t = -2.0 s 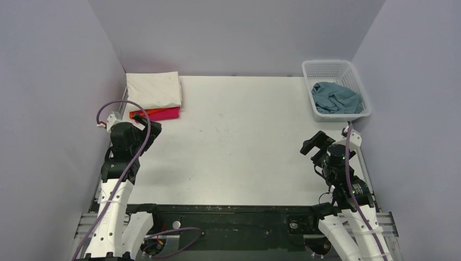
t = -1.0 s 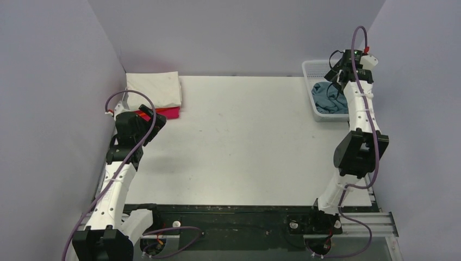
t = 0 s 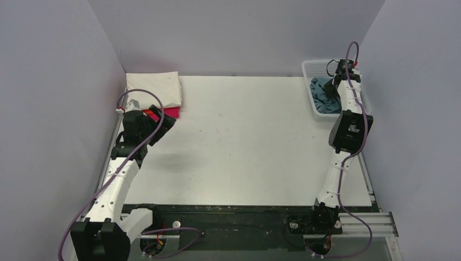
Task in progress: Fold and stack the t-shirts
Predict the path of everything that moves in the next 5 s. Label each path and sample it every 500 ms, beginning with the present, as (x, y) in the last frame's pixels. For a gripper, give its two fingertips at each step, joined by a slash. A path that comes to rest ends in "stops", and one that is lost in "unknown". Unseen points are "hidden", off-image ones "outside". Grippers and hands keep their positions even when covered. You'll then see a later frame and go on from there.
teal t-shirt: (333, 97) (323, 69) (248, 93) (213, 132) (243, 149) (243, 149) (243, 149) (243, 149) (243, 149) (242, 150) (246, 133)
robot's left gripper: (161, 132)/(174, 118) (164, 133)/(178, 121) (163, 142)/(177, 130) (153, 156)/(168, 141) (161, 159)/(175, 144) (182, 160)/(195, 150) (196, 152)/(198, 151) (199, 152)/(199, 152) (199, 152)/(199, 152) (193, 153)/(193, 153) (182, 122)/(182, 122)
robot's right gripper: (325, 91)/(325, 91) (333, 36)/(333, 36) (254, 50)/(255, 50) (230, 85)/(230, 85) (294, 134)/(310, 143) (248, 143)/(266, 141) (201, 160)/(212, 153) (208, 159)/(216, 153) (210, 159)/(211, 158) (229, 148)/(229, 148) (285, 108)/(285, 108)

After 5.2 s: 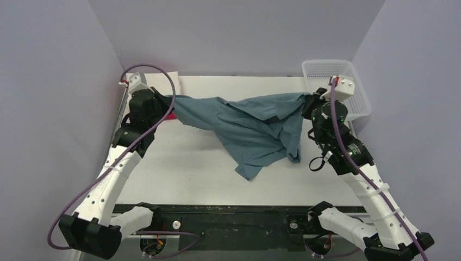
teal t-shirt: (249, 125) (243, 109) (243, 121) (241, 135) (243, 140) (241, 142) (238, 142) (235, 141) (223, 145) (218, 148) (224, 149)
robot's left gripper: (170, 98)/(170, 98) (96, 60)/(96, 60) outside (127, 49)/(127, 49) (162, 99)/(178, 92) (188, 111)/(204, 105) (200, 168)/(216, 162) (192, 155)/(207, 145) (188, 114)/(203, 106) (169, 133)/(186, 123) (174, 158)/(189, 147)
robot's right gripper: (306, 94)/(306, 94) (371, 63)/(371, 63) (404, 64)/(404, 64) (335, 58)/(335, 58) (286, 94)/(299, 98) (281, 95)/(299, 99) (263, 128)/(279, 131) (267, 144)/(282, 147) (220, 190)/(234, 184) (243, 123)/(258, 124) (235, 110)/(248, 111)

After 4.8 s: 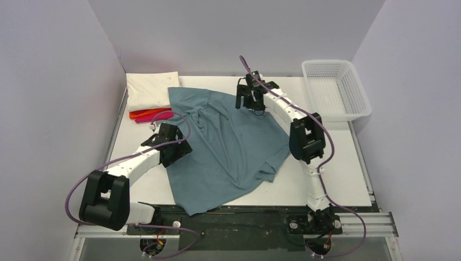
teal t-shirt: (221, 147) (230, 151) (236, 154) (238, 155) (239, 155) (240, 153) stops
robot's left gripper: (174, 161)/(190, 151) (171, 153)/(186, 142) (178, 143)/(194, 135) (172, 139)/(189, 130) (175, 124)/(191, 116) (183, 122)/(198, 115) (195, 111)/(212, 106) (188, 101)/(204, 96) (194, 110)/(210, 106) (202, 116)/(219, 114) (182, 96)/(198, 92)
robot's right gripper: (237, 107)/(251, 108) (250, 116)/(263, 119) (293, 152)/(306, 161) (282, 128)/(298, 134) (255, 109)/(269, 113) (274, 113)/(286, 119) (288, 118)/(299, 124) (288, 113)/(300, 117) (270, 112)/(284, 115) (275, 122)/(288, 126) (276, 123)/(290, 127)

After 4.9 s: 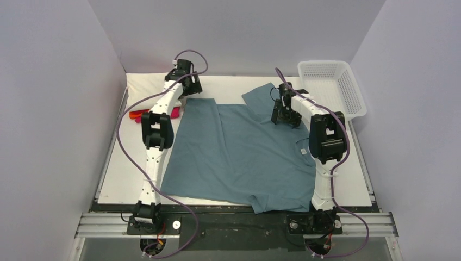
teal t-shirt: (242, 151) (242, 150) (242, 150) (242, 149) (242, 141) stops
robot's left gripper: (184, 96)/(200, 92) (197, 93)/(214, 91) (194, 110)/(210, 105) (190, 108)/(205, 101) (187, 102)/(201, 94) (187, 100)/(202, 92) (191, 97)/(209, 91) (178, 157)/(196, 149) (177, 166)/(195, 156) (175, 165)/(192, 156) (171, 163)/(189, 153)
robot's right gripper: (276, 123)/(290, 127) (275, 117)/(289, 120) (261, 103)/(273, 108) (269, 95)/(279, 103) (275, 81)/(281, 90) (271, 78)/(279, 87) (252, 87)/(266, 92) (268, 175)/(280, 176) (265, 180)/(275, 181) (283, 195)/(291, 197) (284, 194)/(294, 198)

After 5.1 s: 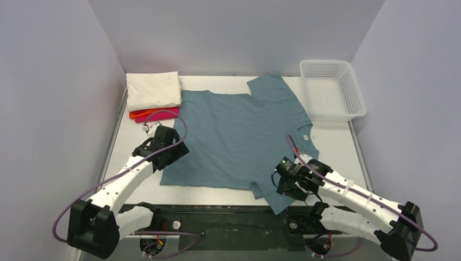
teal t-shirt: (243, 140) (243, 140) (243, 140) (243, 140) (243, 140) (243, 138) (243, 132) (243, 128) stops
robot's left gripper: (168, 162)/(185, 151) (156, 190)/(171, 174) (161, 185)/(167, 176) (163, 180)/(163, 180) (161, 181)/(161, 181) (164, 168)/(164, 168) (164, 154)/(164, 154) (165, 147)/(165, 147) (166, 146)/(166, 146) (155, 140)/(166, 125) (167, 144)/(180, 131)
robot's right gripper: (278, 192)/(287, 195) (268, 204)/(278, 203) (273, 209)/(277, 208) (288, 206)/(288, 206) (292, 208)/(292, 208) (286, 181)/(286, 181) (285, 152)/(285, 152) (284, 135)/(284, 135) (284, 124)/(284, 124) (272, 110)/(280, 111) (269, 129)/(285, 134)

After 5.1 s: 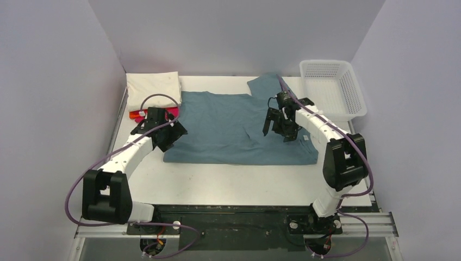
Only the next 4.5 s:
teal t-shirt: (243, 125) (243, 126) (244, 137) (244, 146) (243, 151) (243, 155) stops
robot's left gripper: (173, 145)/(187, 132) (179, 155)/(193, 144) (173, 170)/(187, 157) (170, 196)/(184, 181) (167, 199)/(180, 182) (173, 129)/(191, 117) (177, 110)/(191, 104) (177, 114)/(187, 110) (176, 120)/(185, 116) (176, 119)/(183, 115)
robot's right gripper: (265, 135)/(281, 140) (277, 150)/(291, 157) (283, 165)/(297, 174) (286, 186)/(301, 197) (288, 187)/(304, 198) (286, 129)/(304, 138) (272, 81)/(288, 89) (269, 79)/(282, 87) (272, 78)/(283, 88) (272, 85)/(282, 94)

